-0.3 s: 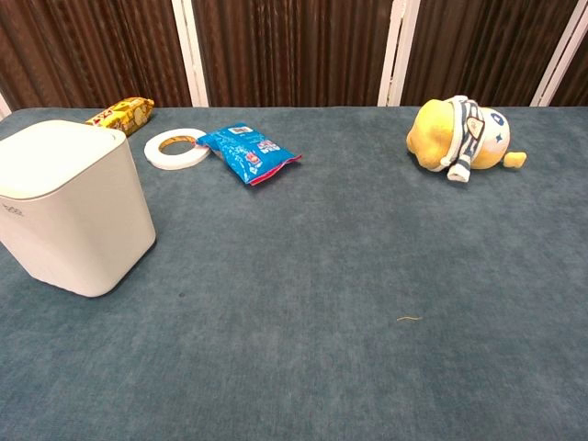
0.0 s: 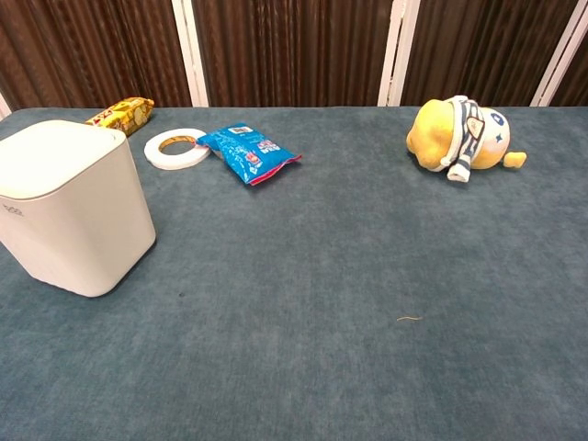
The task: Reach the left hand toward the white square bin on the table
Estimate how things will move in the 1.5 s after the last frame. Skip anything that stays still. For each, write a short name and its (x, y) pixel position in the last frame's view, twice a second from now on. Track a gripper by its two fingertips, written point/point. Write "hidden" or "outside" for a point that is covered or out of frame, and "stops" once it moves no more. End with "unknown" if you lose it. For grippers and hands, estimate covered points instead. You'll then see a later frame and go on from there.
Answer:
white bin lid: (52, 157) (52, 157) (51, 159) (63, 104)
left gripper: outside (6, 139)/(7, 141) (17, 164)/(18, 167) outside

